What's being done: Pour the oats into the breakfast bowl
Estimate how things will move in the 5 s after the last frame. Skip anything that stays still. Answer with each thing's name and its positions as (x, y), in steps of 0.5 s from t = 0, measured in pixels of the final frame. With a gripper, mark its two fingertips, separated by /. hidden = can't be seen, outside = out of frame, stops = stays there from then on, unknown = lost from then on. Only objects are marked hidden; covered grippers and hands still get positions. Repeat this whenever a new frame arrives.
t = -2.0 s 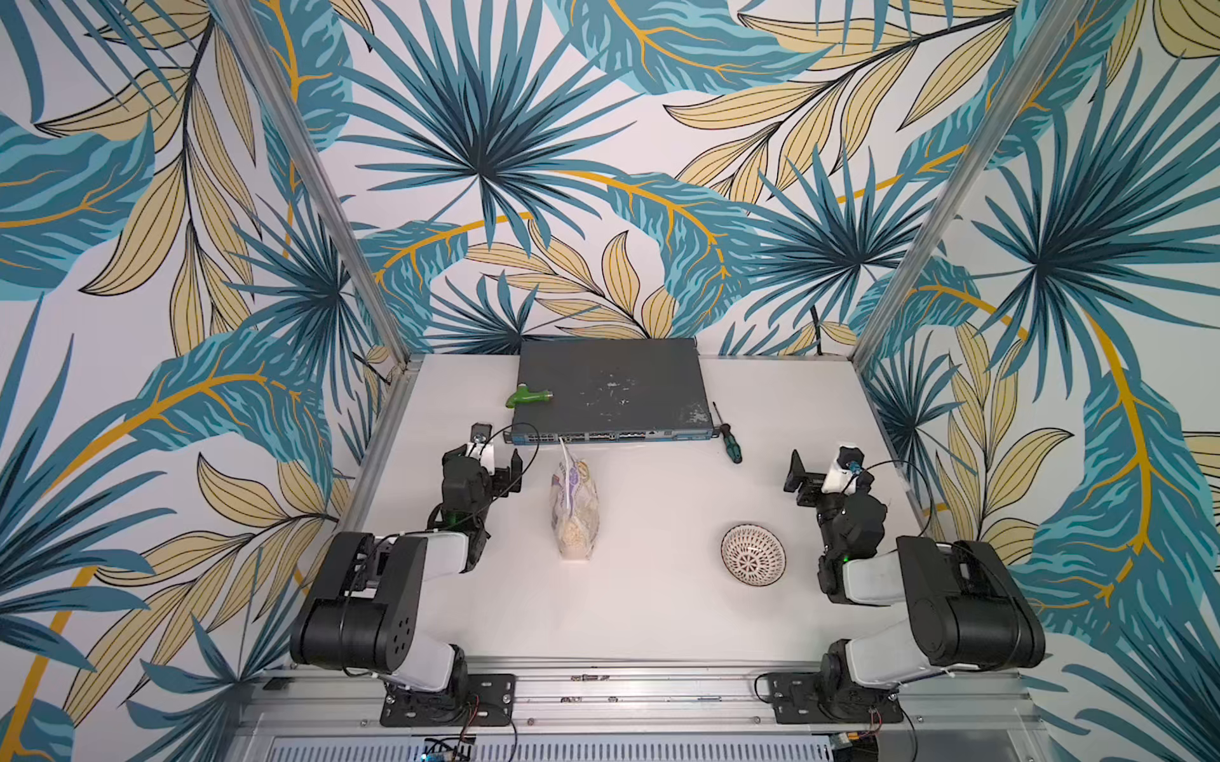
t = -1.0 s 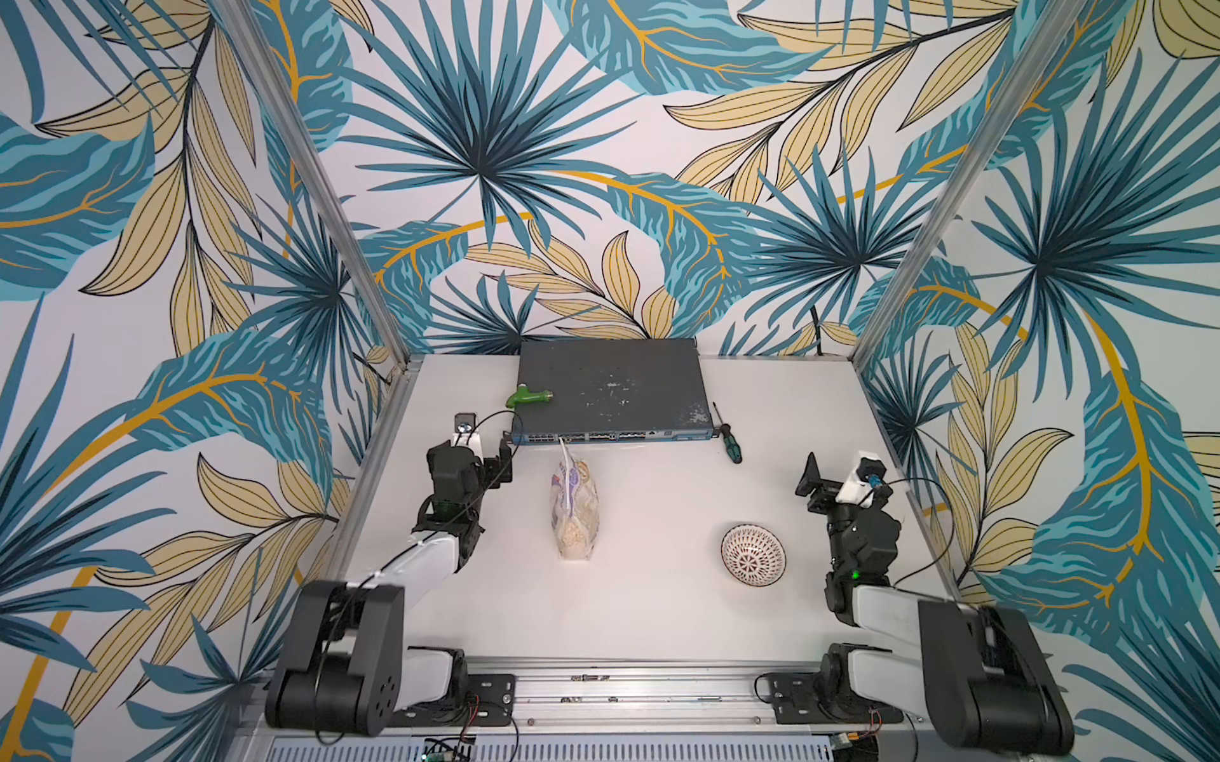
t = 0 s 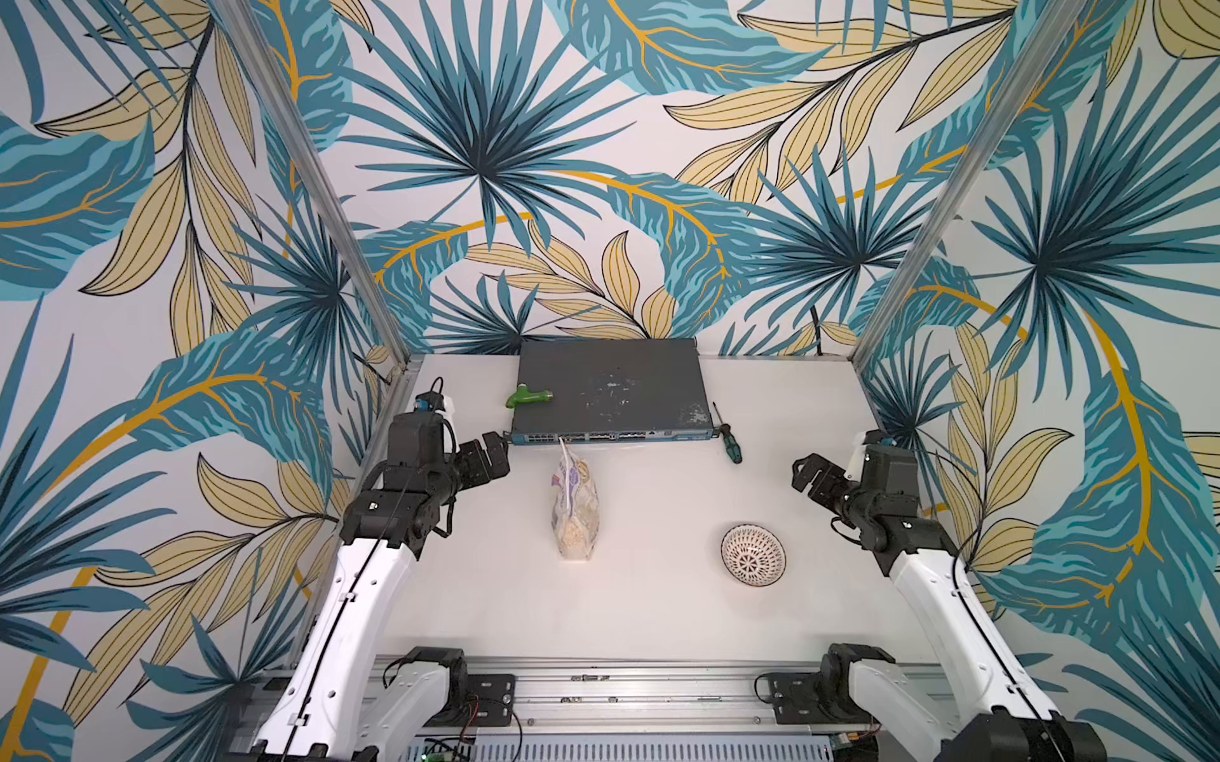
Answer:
patterned breakfast bowl: (753, 554) (753, 554) (745, 547) (737, 539) (714, 530) (655, 523) (636, 530) stops
robot's left gripper: (457, 458)/(506, 443) (456, 473)/(506, 458) (455, 475)/(505, 459) (457, 475)/(506, 460) (457, 475)/(507, 460) (457, 476)/(507, 461) (457, 476)/(507, 461) (457, 476)/(506, 461) (452, 476)/(502, 460) (446, 476)/(497, 459) (438, 476)/(490, 459)
robot's right gripper: (793, 465)/(835, 489) (750, 512)/(790, 526) (765, 534)/(796, 549) (774, 558)/(783, 563) (732, 534)/(738, 536) (667, 525)/(672, 526) (654, 536)/(659, 537) (645, 521)/(667, 523) (564, 449)/(596, 444) (553, 473)/(575, 465) (543, 471)/(545, 470)

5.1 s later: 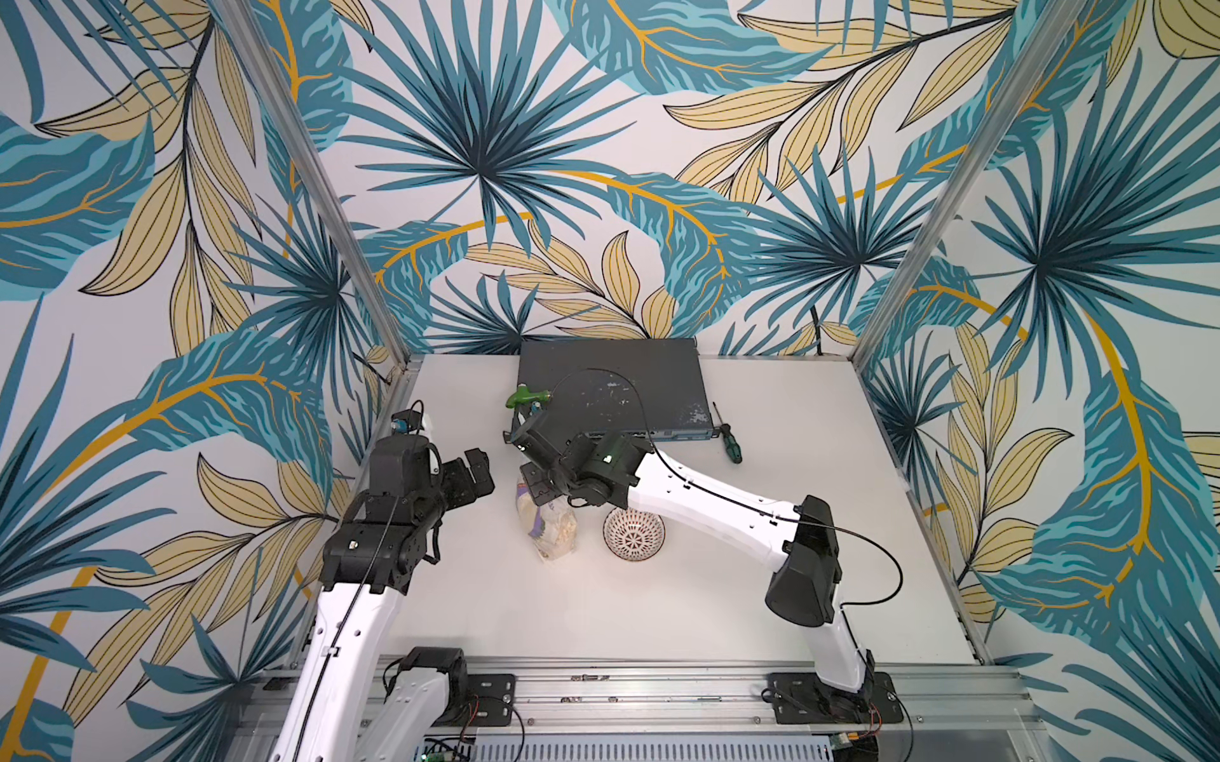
clear bag of oats: (545, 511) (604, 438) (759, 501) (712, 531) stops
robot's left gripper: (433, 475)/(486, 457) (435, 471)/(489, 458) (460, 462)/(510, 456) (509, 474)/(547, 463) (577, 488)/(605, 477) (657, 480)/(674, 474) (676, 482)/(691, 476) (676, 482)/(692, 475) (676, 482)/(692, 475) (679, 483)/(695, 476) (695, 488)/(712, 482)
robot's right gripper: (538, 468)/(541, 466) (609, 400)/(613, 399) (747, 466)/(750, 466) (725, 489)/(728, 490) (721, 459)/(740, 465) (722, 487)/(737, 492) (714, 498)/(722, 501) stops

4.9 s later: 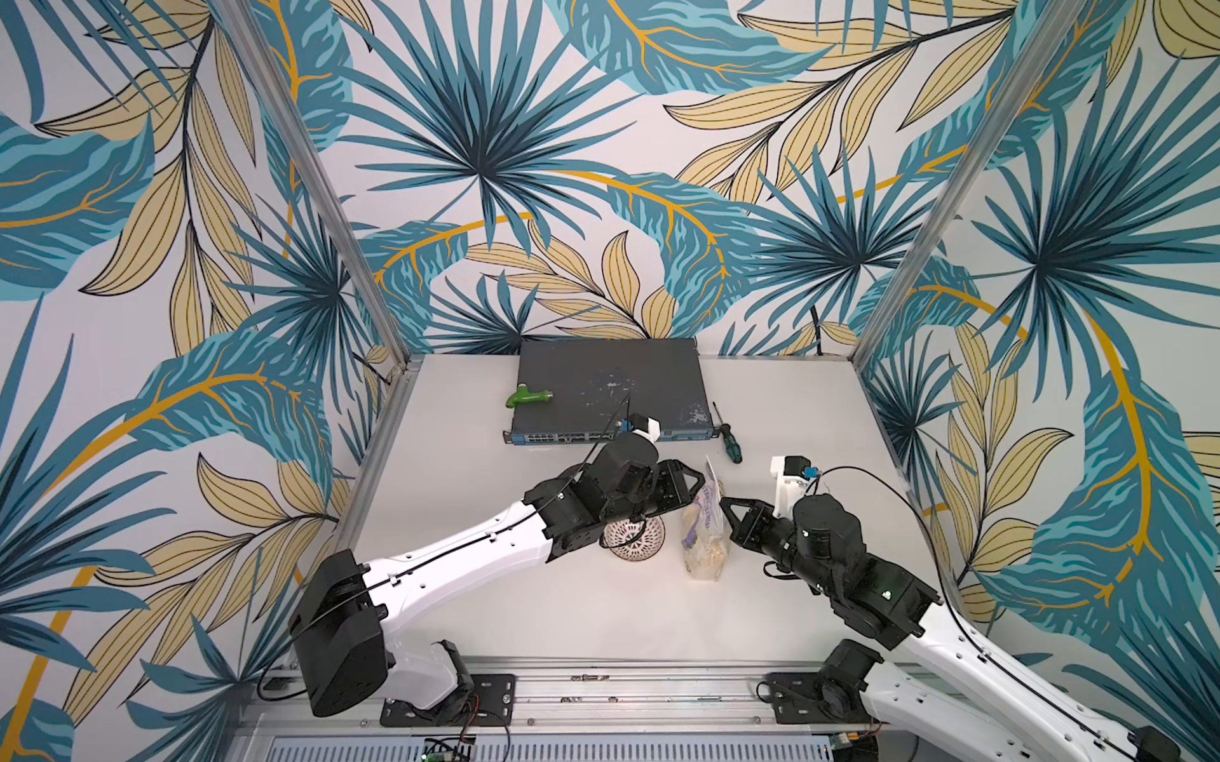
robot's left gripper: (689, 487)/(705, 481) (708, 501)/(719, 497) (715, 497)/(722, 495) (714, 501)/(720, 499) (715, 500)/(719, 499) (716, 500)/(717, 499) (716, 499)/(716, 499) (706, 497)/(707, 497) (713, 489)/(720, 488) (704, 486)/(716, 485) (712, 471)/(713, 471)
robot's right gripper: (721, 501)/(722, 502) (723, 502)/(724, 502) (722, 501)/(724, 502) (722, 501)/(724, 502) (721, 502)/(723, 503) (714, 505)/(722, 508) (717, 505)/(719, 506) (740, 499)/(741, 500) (736, 496)/(738, 497) (734, 497)/(737, 498) (752, 477)/(755, 477)

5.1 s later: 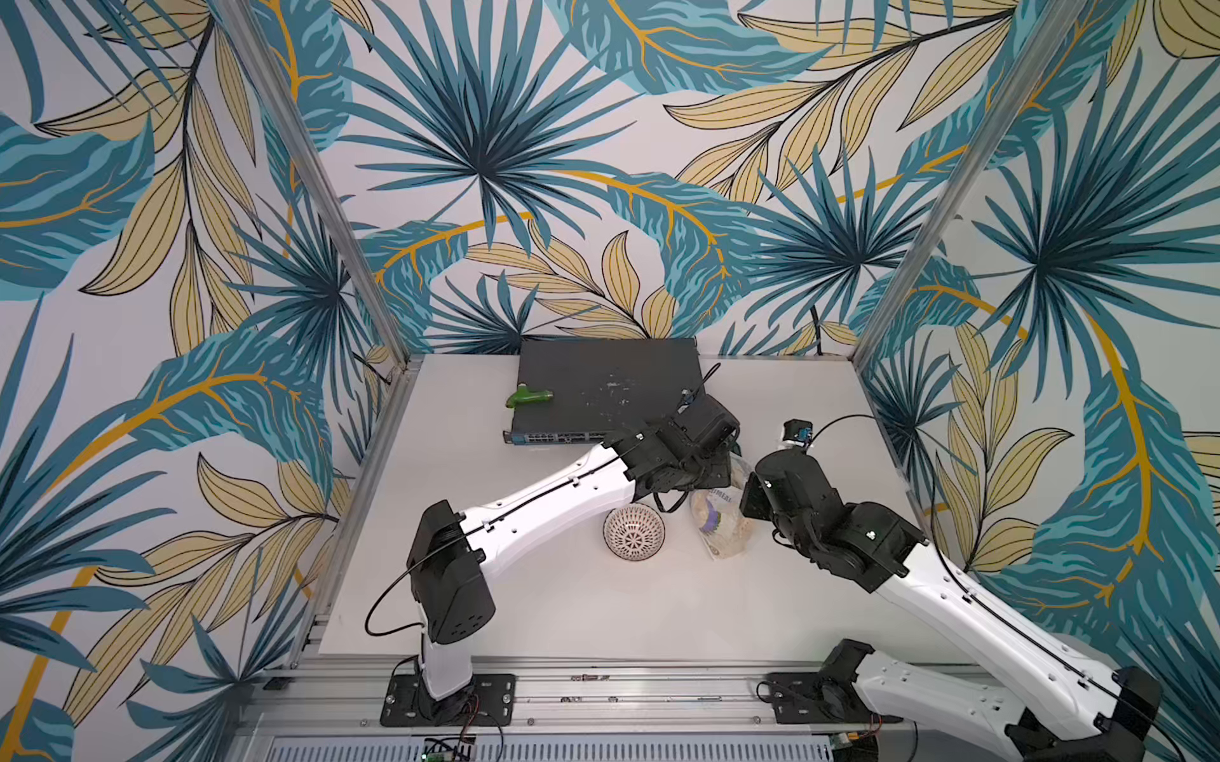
robot's right gripper: (757, 475)/(760, 476) (756, 485)/(768, 488) (732, 500)/(775, 511) (705, 541)/(750, 542) (702, 548)/(748, 546) (697, 554)/(743, 546) (695, 546)/(742, 535) (693, 544)/(740, 534) (693, 538)/(739, 528) (693, 525)/(739, 519) (700, 516)/(725, 513)

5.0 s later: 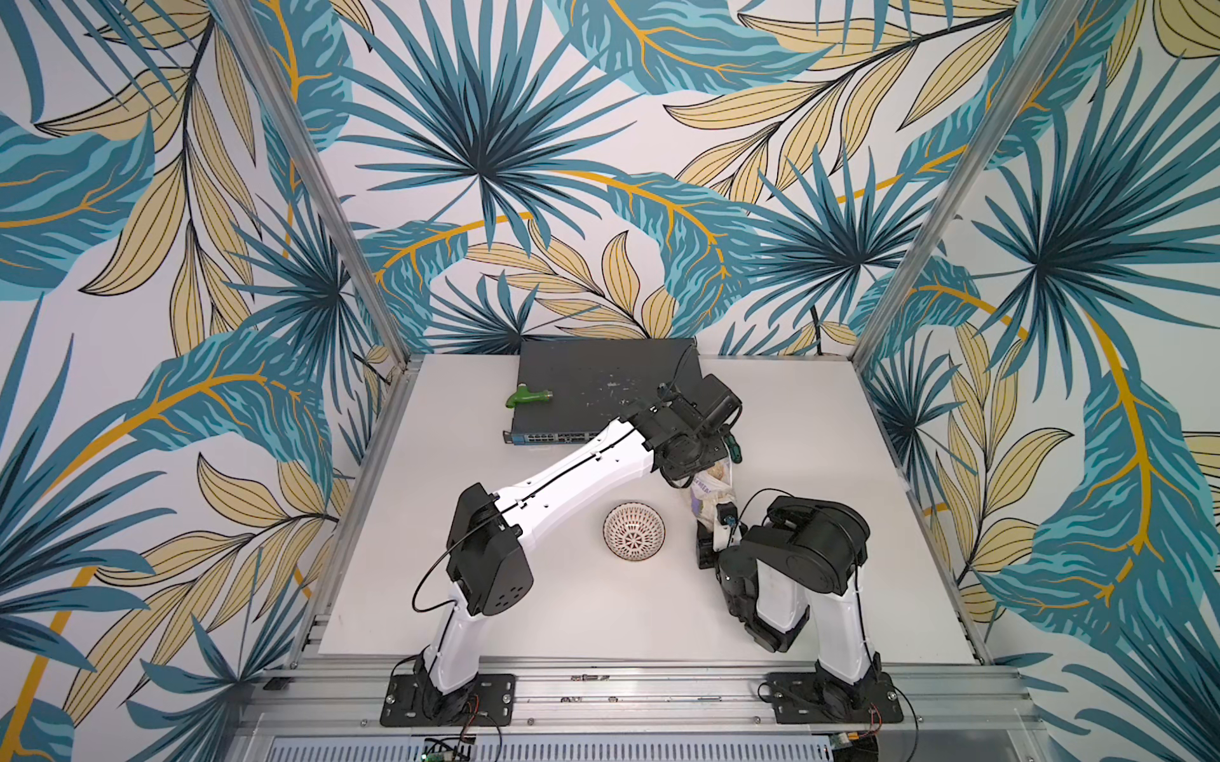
clear bag of oats: (711, 497) (717, 490) (712, 475) (688, 465) (688, 466) (686, 486) (685, 505) stops
robot's left gripper: (705, 460)/(706, 460) (699, 457)/(700, 456) (689, 447)/(690, 447) (659, 447)/(660, 447) (651, 460)/(652, 459) (646, 493)/(647, 493) (650, 514)/(651, 513) (655, 522)/(662, 519) (660, 525)/(673, 519) (657, 528)/(672, 523) (649, 520)/(669, 512)
robot's right gripper: (700, 516)/(725, 513) (715, 517)/(731, 514) (715, 508)/(731, 502) (696, 499)/(711, 490) (714, 492)/(728, 482) (725, 515)/(736, 502) (731, 531)/(740, 516) (736, 534)/(745, 519) stops

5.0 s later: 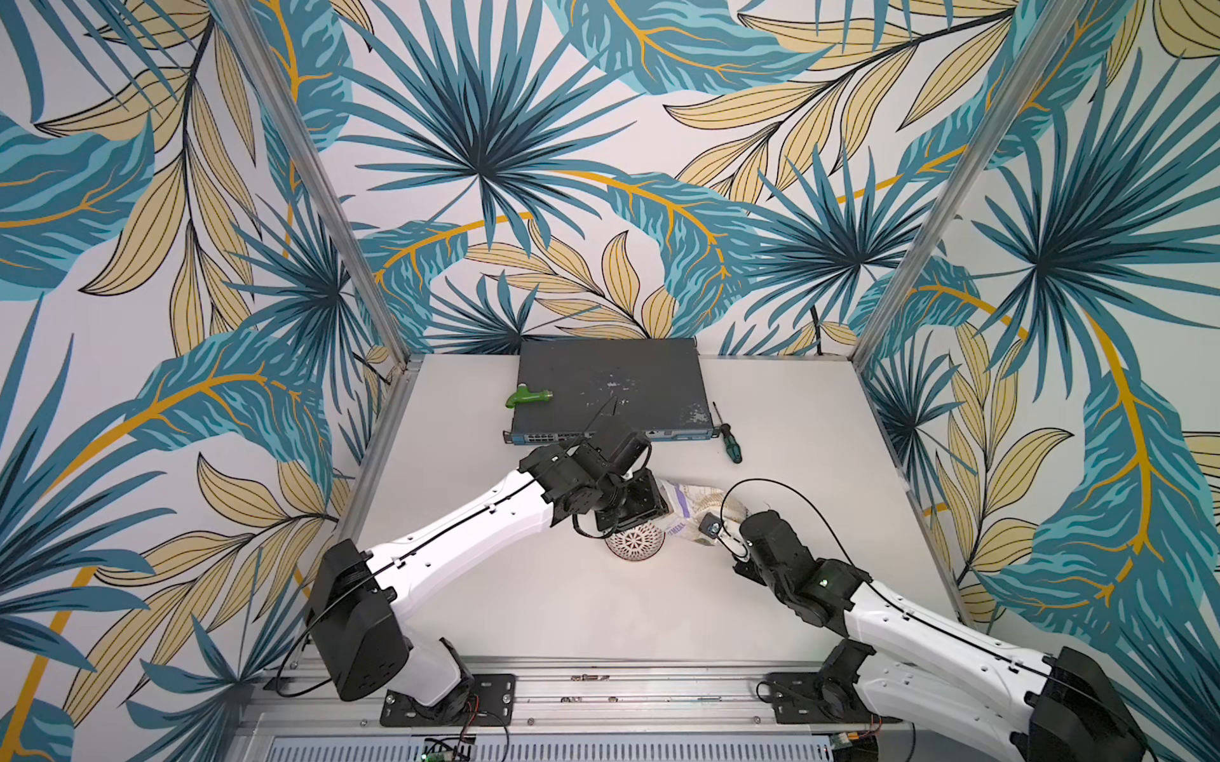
robot's left gripper: (649, 521)/(669, 512) (665, 510)/(682, 500) (678, 510)/(683, 507) (677, 515)/(678, 514) (671, 517)/(672, 517) (671, 519)/(672, 518) (663, 521)/(664, 521) stops
robot's right gripper: (740, 536)/(748, 521) (740, 536)/(748, 521) (740, 536)/(749, 521) (748, 532)/(754, 516) (750, 530)/(755, 513) (758, 520)/(760, 503) (752, 514)/(753, 497) (752, 508)/(751, 491) (751, 509)/(749, 492) stops

